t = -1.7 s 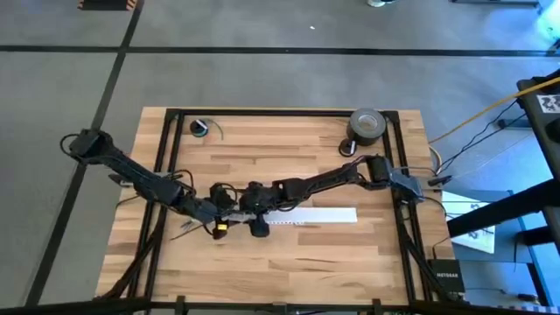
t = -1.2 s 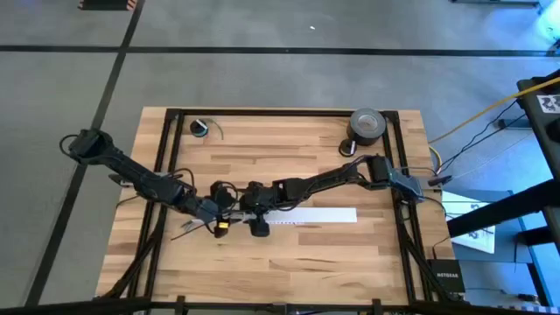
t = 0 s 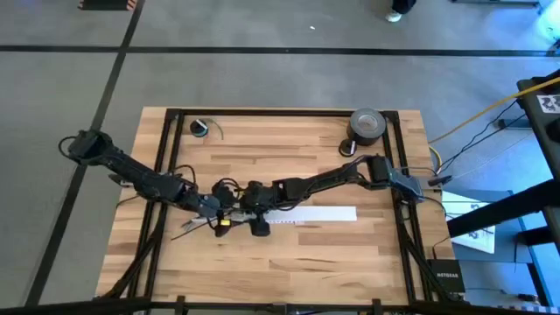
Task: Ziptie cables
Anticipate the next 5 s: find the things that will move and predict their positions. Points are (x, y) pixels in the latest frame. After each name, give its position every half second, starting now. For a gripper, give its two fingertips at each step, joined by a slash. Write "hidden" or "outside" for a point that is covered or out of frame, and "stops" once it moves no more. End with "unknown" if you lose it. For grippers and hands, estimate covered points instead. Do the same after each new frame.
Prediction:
right gripper: (243, 222)/(242, 216) (250, 224)/(248, 218) (253, 223)/(252, 218) (254, 223)/(252, 218) (255, 223)/(253, 217) stops

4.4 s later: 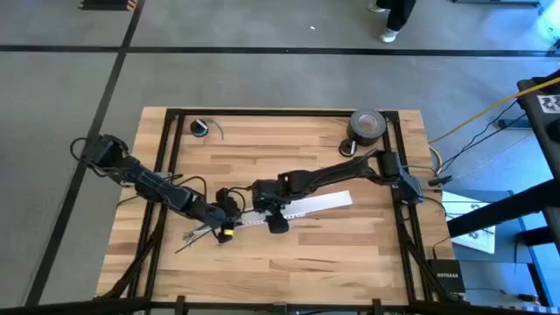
white slotted cable duct: (277, 211) (272, 211) (267, 212) (267, 212) (268, 212) (269, 212) (265, 213) stops
bundle of thin cables: (212, 227) (206, 229) (201, 230) (201, 230) (201, 230) (201, 229) (199, 231) stops
left gripper: (242, 224)/(241, 220) (239, 227)/(237, 223) (236, 230)/(234, 226) (235, 228)/(232, 224) (234, 227)/(231, 223) (233, 225)/(230, 221) (231, 227)/(228, 223) (229, 228)/(227, 225) stops
right gripper: (263, 220)/(261, 215) (259, 221)/(257, 216) (255, 222)/(253, 217) (255, 221)/(253, 216) (255, 220)/(253, 216) (255, 220)/(253, 215) (252, 222)/(250, 217) stops

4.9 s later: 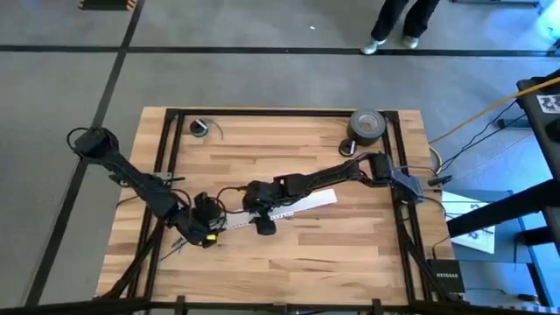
bundle of thin cables: (197, 233) (197, 232) (197, 232) (198, 231) (199, 230) (200, 230) (202, 231) (204, 232) (206, 228) (208, 222) (209, 217)
left gripper: (226, 229)/(224, 226) (227, 229)/(225, 225) (229, 228)/(226, 225) (230, 227)/(227, 224) (239, 223)/(237, 221) (243, 221)/(241, 219) (237, 222)/(234, 219) (231, 223)/(228, 219) (230, 222)/(227, 217) (232, 218)/(230, 214) (235, 216)/(232, 213)
right gripper: (249, 222)/(248, 217) (246, 223)/(245, 218) (242, 224)/(241, 219) (239, 225)/(238, 220) (253, 219)/(252, 214) (263, 215)/(261, 210) (265, 215)/(263, 210) (267, 215)/(265, 211) (268, 217)/(266, 212) stops

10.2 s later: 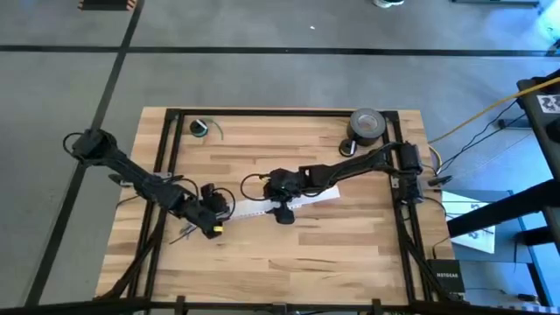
white slotted cable duct: (267, 205) (267, 205) (267, 205) (267, 205) (262, 205) (257, 206) stops
left gripper: (228, 220)/(226, 216) (228, 220)/(226, 216) (228, 220)/(226, 216) (228, 220)/(226, 216) (231, 219)/(229, 216) (234, 219)/(232, 216) (235, 219)/(233, 217) (230, 222)/(228, 220) (226, 225)/(219, 218) (223, 226)/(215, 217) (216, 221)/(212, 215)
right gripper: (265, 213)/(265, 209) (265, 212)/(265, 208) (265, 212)/(265, 208) (265, 212)/(265, 208) (255, 214)/(255, 210) (245, 216)/(245, 213) (248, 216)/(248, 212) (257, 215)/(257, 211) (252, 217)/(252, 213) stops

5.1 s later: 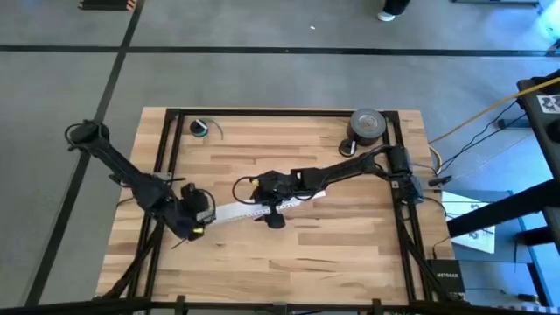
white slotted cable duct: (255, 207) (255, 207) (255, 207) (254, 207) (254, 207) (251, 208) (243, 211) (246, 209) (254, 204) (259, 201) (260, 201)
bundle of thin cables: (205, 223) (204, 223) (202, 223) (202, 223) (201, 223) (200, 224) (197, 225) (200, 223) (211, 219) (217, 217) (216, 217)
left gripper: (214, 220)/(211, 215) (217, 224)/(212, 217) (218, 225)/(213, 219) (217, 224)/(213, 220) (217, 224)/(213, 220) (216, 224)/(213, 220) (217, 225)/(214, 222) (223, 220)/(220, 218) (234, 213)/(231, 211) (238, 211)/(234, 208) (230, 217)/(225, 211)
right gripper: (254, 220)/(254, 217) (254, 220)/(254, 217) (254, 218)/(254, 215) (253, 217)/(253, 214) (253, 216)/(253, 212) (250, 216)/(250, 213) (241, 219)/(241, 215) (243, 215)/(243, 212) (256, 206)/(256, 203) (264, 202)/(264, 199) (262, 203)/(262, 200)

